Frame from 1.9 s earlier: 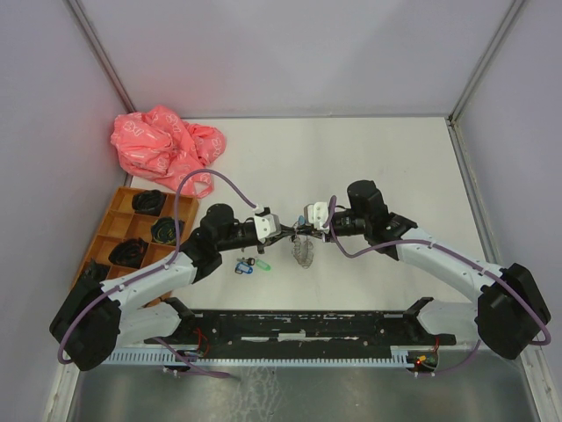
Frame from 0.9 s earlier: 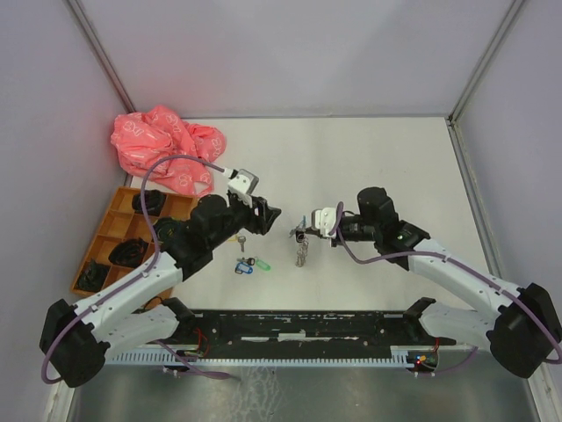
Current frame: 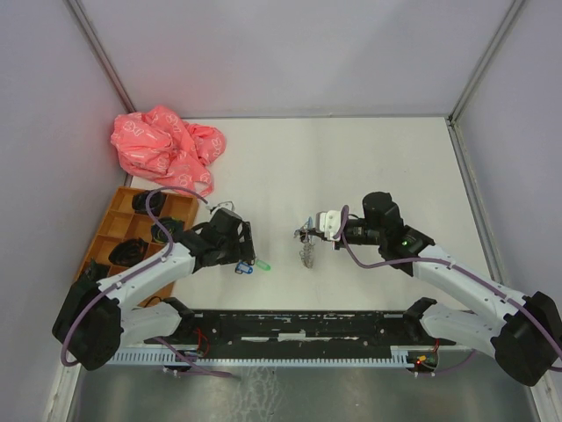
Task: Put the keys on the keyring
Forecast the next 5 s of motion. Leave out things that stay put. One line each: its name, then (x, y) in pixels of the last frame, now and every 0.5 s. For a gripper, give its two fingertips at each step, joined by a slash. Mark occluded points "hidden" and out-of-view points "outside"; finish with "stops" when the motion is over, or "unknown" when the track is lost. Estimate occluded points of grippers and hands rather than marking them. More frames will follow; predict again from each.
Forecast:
key with yellow tag: hidden (238, 241) (238, 241) (242, 241) (246, 242) (247, 241) (246, 239) (246, 233) (257, 235) (258, 241) (258, 241)
robot's left gripper: (226, 258)/(252, 253) (233, 243)/(251, 239) (231, 235)/(246, 232) (244, 236)/(255, 234) (243, 234)/(254, 232) (247, 237)/(254, 236) (249, 235)/(251, 235) (249, 229)/(249, 229) (258, 235)/(258, 235) (250, 244)/(250, 244) (255, 246)/(256, 246)

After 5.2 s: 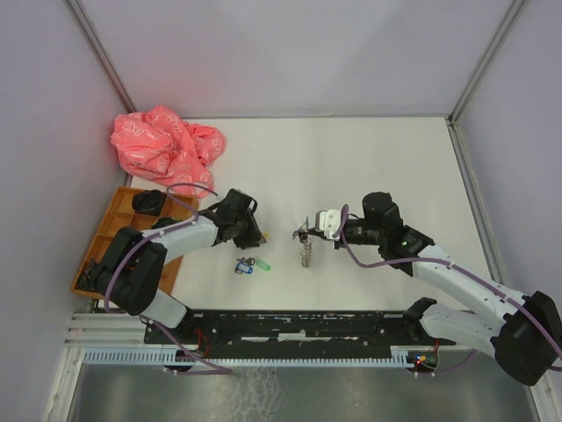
key with yellow tag: (260, 238) (257, 240) (255, 241) (254, 245) (261, 260) (262, 262) (264, 257) (264, 247) (259, 242) stops
robot's left gripper: (259, 243)/(264, 240) (248, 226)/(265, 223) (243, 233)/(261, 234) (248, 243)/(268, 241) (260, 252)/(277, 250) (250, 261)/(266, 261) (259, 257)/(262, 257) (255, 240)/(255, 240) (248, 239)/(254, 237) (250, 240)/(254, 239) (253, 242)/(253, 242)

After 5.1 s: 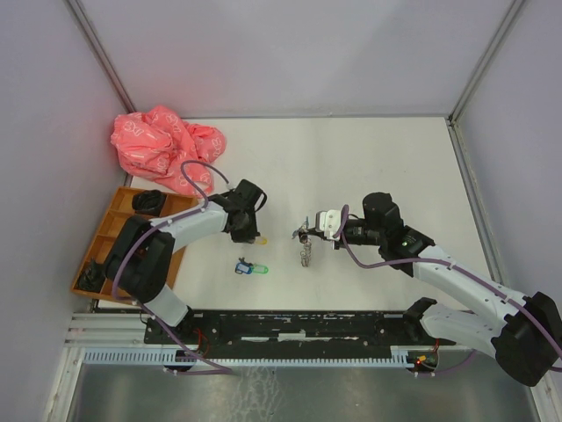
key with yellow tag: (256, 240) (262, 223) (272, 226) (282, 235) (292, 243) (294, 245) stops
robot's left gripper: (251, 240)/(251, 240) (259, 221)/(259, 221) (275, 216)/(275, 216) (283, 227)/(283, 227) (291, 240)/(291, 240) stops

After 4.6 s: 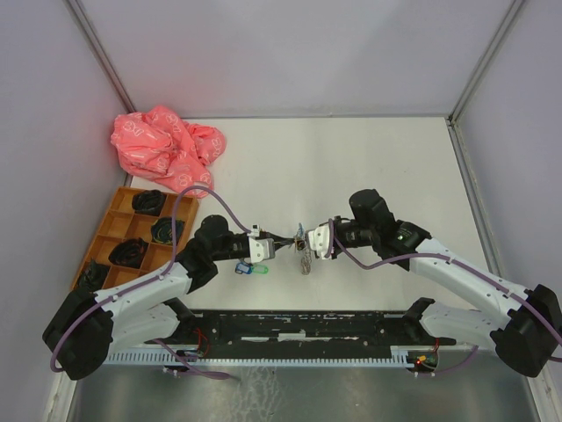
metal keyring with coiled loops: (305, 254) (305, 255) (304, 256) (303, 256) (302, 256) (301, 254) (297, 248) (296, 246) (298, 249) stops
robot's left gripper: (294, 241)/(294, 241) (295, 241)/(295, 241) (297, 242)/(297, 242) (298, 241)/(298, 241) (298, 243)/(298, 243) (297, 240)/(297, 240) (293, 242)/(294, 246) (280, 230)/(285, 245) (287, 229)/(289, 237) (294, 230)/(295, 238) (297, 234)/(297, 234)

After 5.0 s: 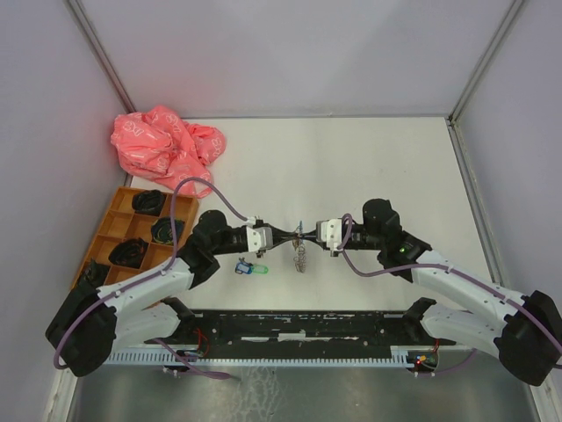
key with light blue tag: (300, 229) (291, 222) (295, 227) (295, 229) (296, 226) (297, 227) (298, 228) (299, 228) (298, 225) (294, 222) (294, 222)
robot's left gripper: (297, 235)/(297, 235) (293, 229)/(293, 229) (293, 234)/(293, 234) (295, 236)/(295, 236) (292, 227)/(293, 235) (289, 224)/(290, 235) (293, 235)/(293, 236) (294, 238)/(294, 238) (296, 233)/(295, 238) (291, 226)/(291, 235) (293, 227)/(293, 233)
robot's right gripper: (301, 236)/(301, 236) (307, 233)/(307, 225) (302, 236)/(302, 228) (297, 235)/(297, 233) (298, 233)/(298, 233) (300, 234)/(300, 234) (300, 235)/(300, 235) (299, 234)/(299, 234) (295, 228)/(295, 228) stops

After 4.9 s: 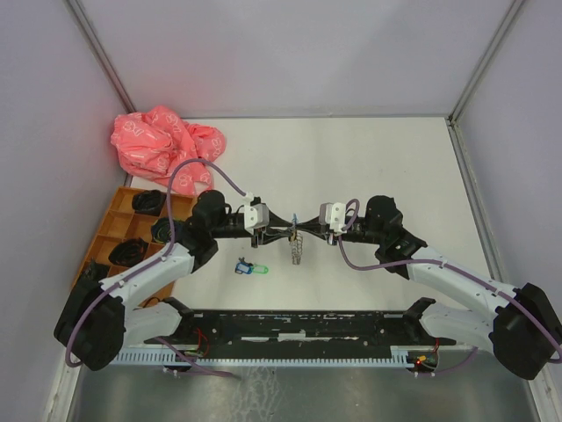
metal keyring with coiled loops: (296, 247) (297, 248) (299, 249) (302, 249) (301, 252) (298, 255) (296, 259) (295, 253) (294, 255) (297, 256) (299, 255)
key with yellow tag: (293, 236) (293, 236) (293, 239) (294, 243) (291, 245) (288, 248) (285, 250) (288, 247) (289, 248) stops
robot's left gripper: (293, 226)/(293, 233) (294, 229)/(294, 233) (294, 230)/(294, 230) (297, 232)/(297, 232) (291, 237)/(291, 237) (287, 239)/(287, 239) (286, 240)/(286, 240) (290, 236)/(290, 236) (290, 236)/(290, 236) (291, 238)/(291, 238) (293, 240)/(293, 240)
robot's right gripper: (296, 226)/(296, 226) (296, 226)/(296, 226) (297, 227)/(297, 227) (310, 230)/(311, 220) (304, 235)/(305, 224) (294, 237)/(293, 228) (292, 236)/(291, 229) (297, 238)/(297, 230) (298, 237)/(298, 228) (298, 239)/(297, 231) (298, 239)/(297, 233)

